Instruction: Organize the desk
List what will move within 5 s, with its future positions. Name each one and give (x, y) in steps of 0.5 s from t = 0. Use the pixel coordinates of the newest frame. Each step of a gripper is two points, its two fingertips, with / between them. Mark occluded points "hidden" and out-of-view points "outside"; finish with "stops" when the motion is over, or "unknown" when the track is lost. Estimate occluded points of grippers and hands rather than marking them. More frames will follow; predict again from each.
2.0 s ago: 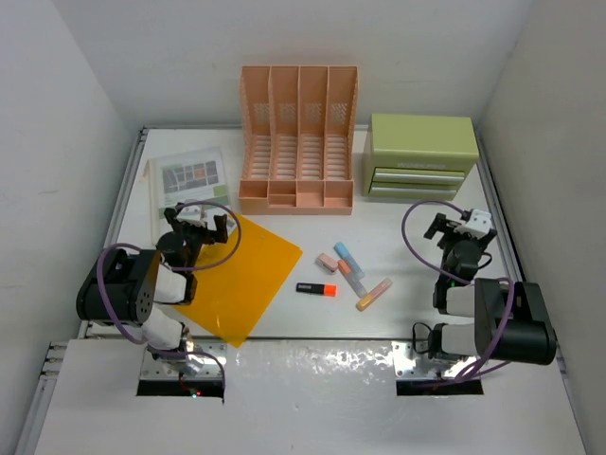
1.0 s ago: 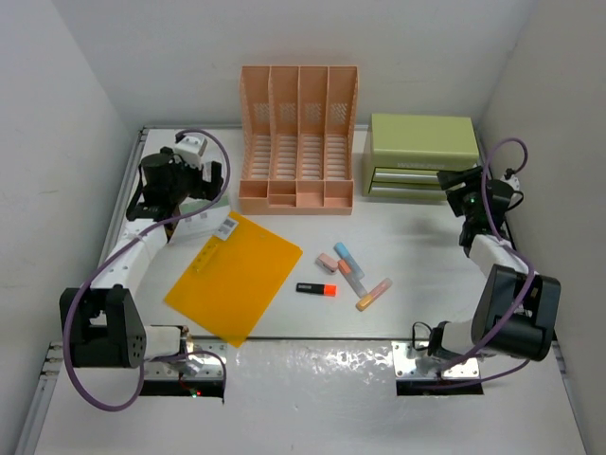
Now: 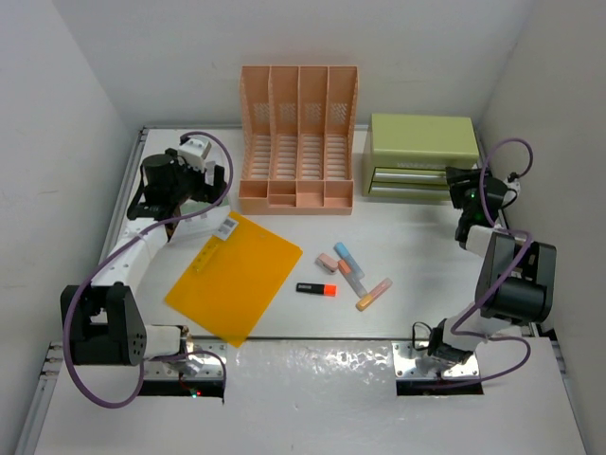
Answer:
green cabinet's upper drawer: (419, 175) (419, 175) (419, 175) (419, 176) (419, 178) (419, 183) (419, 188) stops
robot's right gripper: (449, 169)/(452, 182) (447, 170)/(449, 181) (447, 171)/(446, 176) (447, 172)/(447, 176) (450, 180)/(449, 183) (448, 192)/(448, 195) (451, 203)/(451, 206) (443, 202)/(449, 224) (400, 203)/(417, 204) (354, 281)/(363, 270) (314, 302)/(317, 280)

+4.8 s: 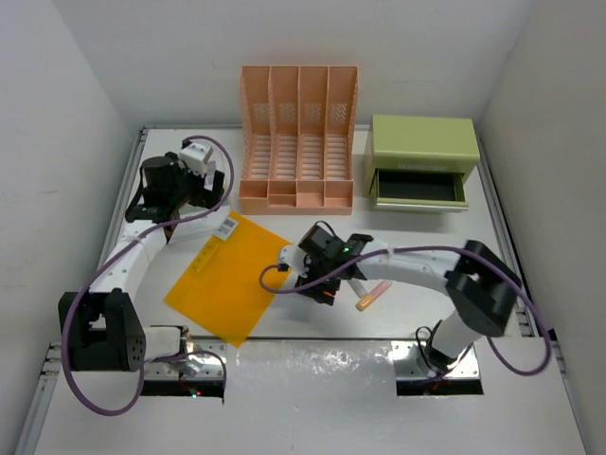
black highlighter with orange cap: (316, 289) hidden hidden hidden hidden (397, 191) (397, 191) (397, 191) (397, 191) hidden hidden
blue highlighter: hidden hidden hidden (349, 261) (349, 261) (349, 261) (349, 261) (349, 261) (344, 241) hidden hidden
robot's left gripper: (192, 177)/(223, 190) (190, 177)/(221, 190) (189, 177)/(221, 190) (189, 177)/(221, 190) (190, 178)/(221, 191) (191, 179)/(222, 192) (192, 182)/(223, 194) (192, 182)/(223, 194) (192, 182)/(223, 194) (193, 182)/(223, 195) (232, 194)/(256, 215)
robot's right gripper: (319, 300)/(323, 280) (314, 293)/(315, 285) (310, 254)/(312, 249) (399, 174)/(403, 171) (394, 175)/(413, 157) (345, 209)/(352, 202) (346, 254)/(353, 248) (345, 263)/(352, 257) (341, 242)/(344, 240) (388, 166)/(391, 164) (391, 180)/(409, 162)

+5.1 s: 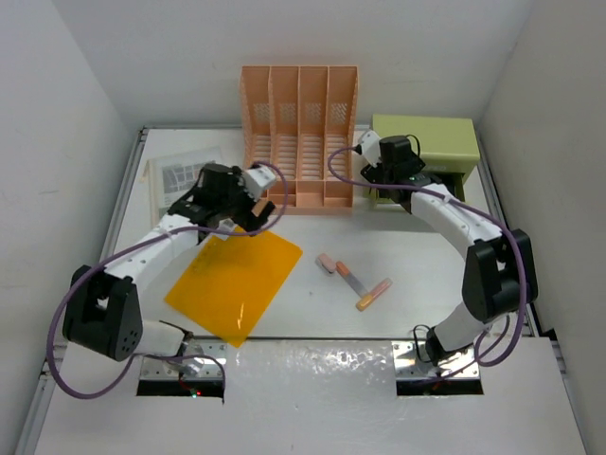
grey highlighter with coral cap: (352, 280) (352, 280) (352, 280) (353, 281) (342, 231) (332, 198) (327, 201) hidden (365, 184) hidden hidden
robot's left gripper: (245, 196)/(266, 220) (340, 245)/(336, 276) (356, 257)/(344, 284) (351, 279)/(350, 282) (345, 258)/(344, 263) (330, 192)/(333, 199) (321, 203)/(325, 209) (320, 202)/(324, 208) (303, 188)/(323, 219) (269, 182)/(294, 211) (269, 179)/(294, 208)
robot's right gripper: (392, 180)/(411, 161) (414, 165)/(450, 158) (398, 186)/(433, 179) (395, 191)/(429, 184) (397, 189)/(430, 186) (365, 182)/(387, 176) (342, 186)/(356, 179) (326, 193)/(329, 191) (359, 183)/(362, 182) (416, 166)/(419, 164) (414, 181)/(431, 164)

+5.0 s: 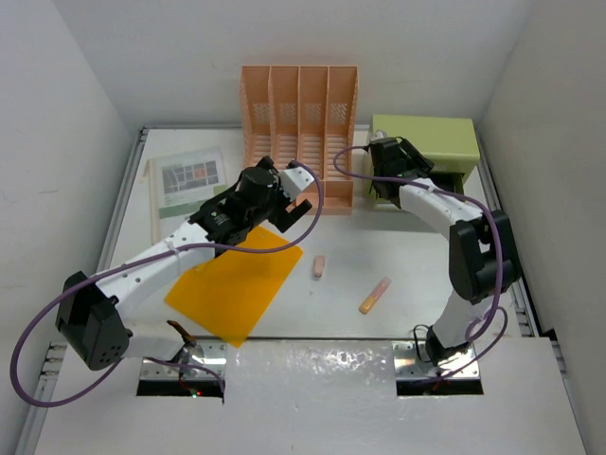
pink highlighter with yellow cap: (375, 296) (375, 296) (375, 296) (380, 297) (373, 277) (389, 216) (401, 176) (401, 184) (401, 185) (401, 185) hidden
robot's left gripper: (269, 179)/(294, 208) (268, 179)/(294, 208) (267, 177)/(292, 206) (266, 176)/(292, 205) (264, 174)/(290, 204) (261, 175)/(287, 204) (259, 174)/(285, 203) (259, 174)/(285, 203) (258, 175)/(284, 204) (225, 181)/(254, 205) (229, 185)/(256, 209)
robot's right gripper: (415, 179)/(431, 164) (393, 164)/(425, 151) (371, 275)/(401, 276) (372, 291)/(391, 293) (370, 276)/(373, 275) (388, 175)/(392, 173) (398, 171)/(399, 167) (401, 183)/(409, 158) (411, 147)/(413, 147) (407, 210)/(408, 210) (411, 210)/(412, 210)

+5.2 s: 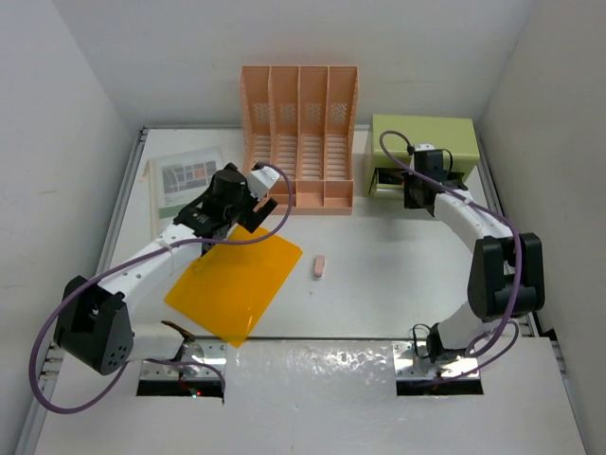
robot's right gripper: (411, 201)/(412, 201) (412, 179)/(413, 179) (409, 181)/(410, 181) (418, 205)/(427, 210) (426, 199)/(428, 204) (428, 186)/(430, 195) (428, 184)/(429, 195) (426, 187)/(427, 198) (426, 186)/(427, 195) stops

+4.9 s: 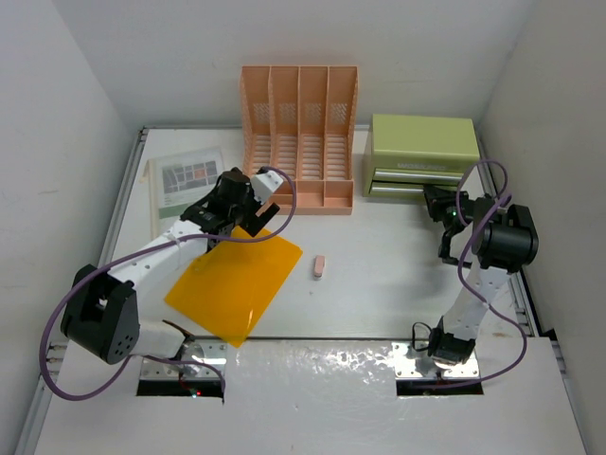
green cabinet's lower drawer: (414, 191) (413, 192) (413, 200) (415, 207) stops
robot's left gripper: (233, 193)/(258, 217) (232, 193)/(258, 217) (233, 193)/(258, 217) (233, 194)/(259, 218) (219, 190)/(247, 213) (166, 184)/(200, 196) (169, 191)/(203, 202) (170, 192)/(204, 204) stops
robot's right gripper: (426, 187)/(426, 191) (426, 190)/(426, 195) (426, 210)/(426, 214) (424, 221)/(426, 234) (381, 216)/(408, 226) (309, 255)/(338, 243) (317, 270)/(322, 267) (347, 228)/(353, 225) (401, 200)/(405, 196) (398, 196)/(404, 190) (393, 203)/(405, 191)

